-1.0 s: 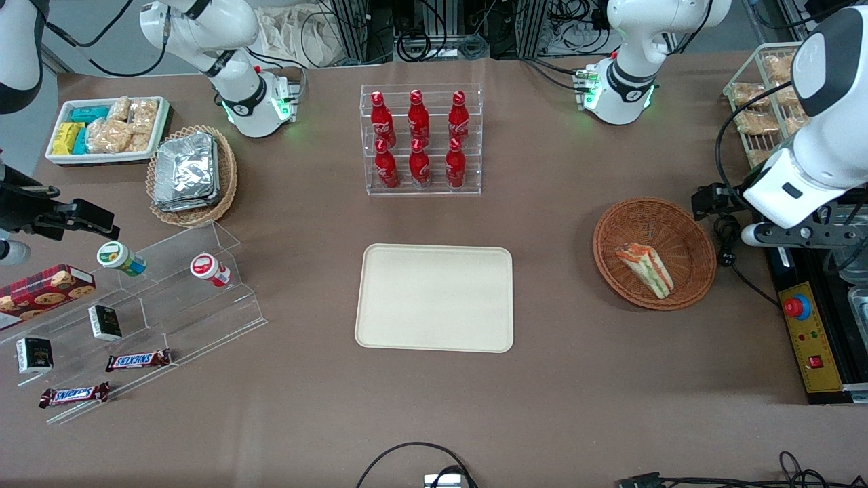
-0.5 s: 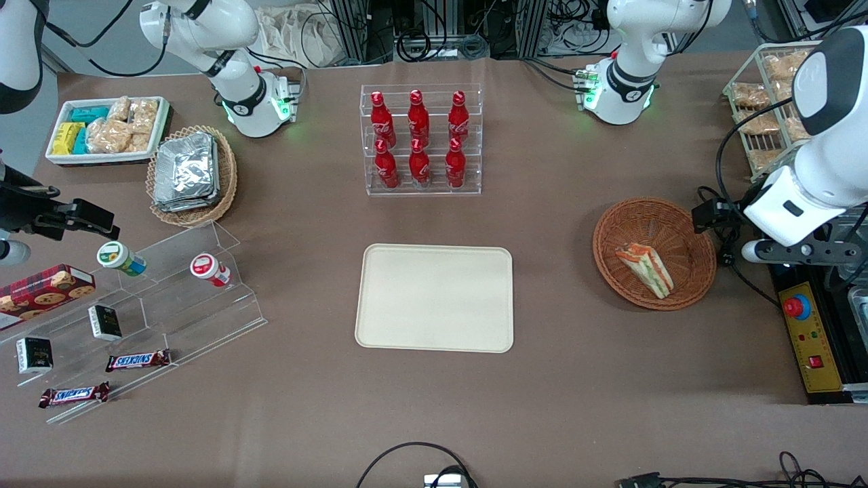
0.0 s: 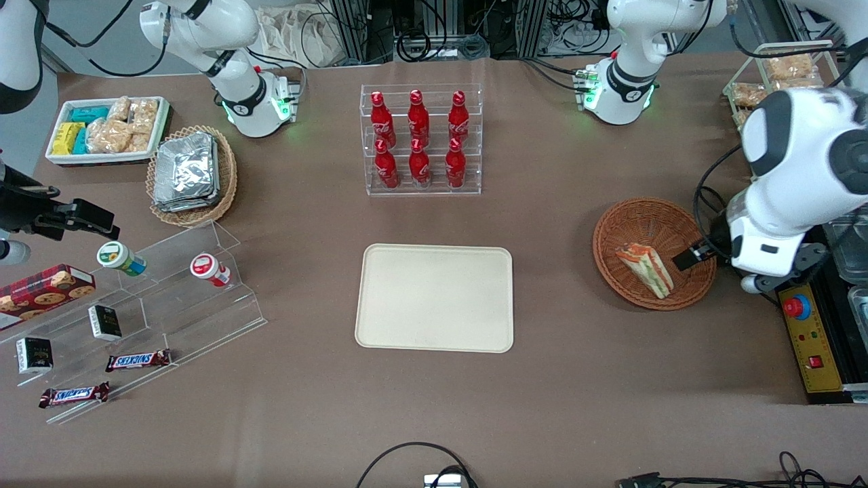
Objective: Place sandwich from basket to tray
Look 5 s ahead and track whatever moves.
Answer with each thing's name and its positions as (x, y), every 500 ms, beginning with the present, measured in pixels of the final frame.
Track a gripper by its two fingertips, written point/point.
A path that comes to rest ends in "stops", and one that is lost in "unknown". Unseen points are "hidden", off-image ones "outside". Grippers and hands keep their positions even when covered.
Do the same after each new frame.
wrapped triangular sandwich: (647, 268) (647, 268) (647, 268) (647, 268) (662, 274) (603, 279) (524, 291) (487, 298) stops
gripper: (681, 262)/(719, 240) (648, 269)/(674, 244) (636, 272)/(660, 248) (638, 270)/(651, 258) (656, 271)/(662, 265) (594, 270)/(602, 266) (516, 275)/(525, 274) (483, 285)/(491, 285) (479, 295)/(501, 296) (504, 285)/(545, 279) (571, 244)/(616, 238)

